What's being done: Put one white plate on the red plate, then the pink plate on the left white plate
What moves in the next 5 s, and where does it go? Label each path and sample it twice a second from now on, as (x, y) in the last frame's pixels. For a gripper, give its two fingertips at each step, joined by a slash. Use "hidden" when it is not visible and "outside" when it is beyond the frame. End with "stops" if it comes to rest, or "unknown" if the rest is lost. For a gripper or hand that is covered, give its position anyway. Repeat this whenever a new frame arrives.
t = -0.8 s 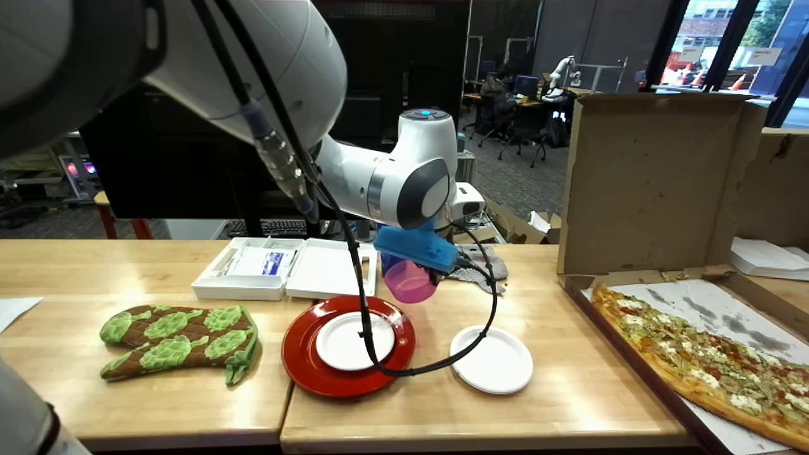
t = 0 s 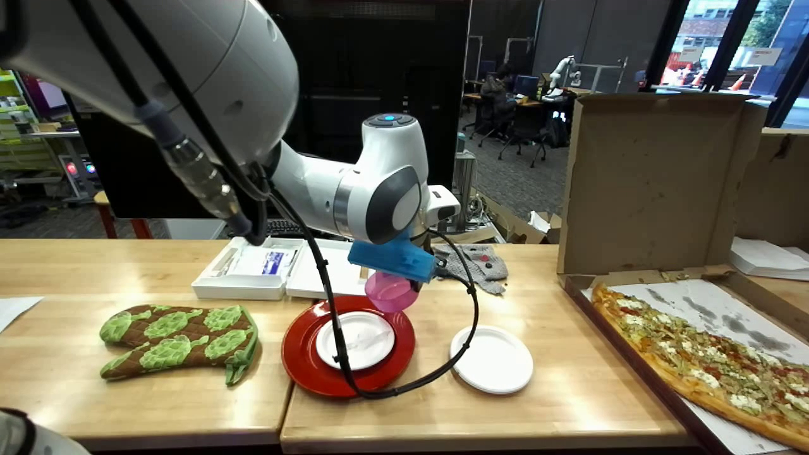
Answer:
translucent pink bowl: (392, 289) (381, 301) (367, 311) (358, 321) (349, 331) stops
gripper: (418, 290)/(417, 290) (408, 301)/(406, 301) (394, 310)/(392, 310) (382, 320)/(380, 320) (376, 329)/(374, 329) (380, 334)/(367, 330) (391, 333)/(357, 324) (399, 319)/(358, 307) (417, 308)/(377, 294) (431, 302)/(392, 287) (439, 295)/(401, 280)

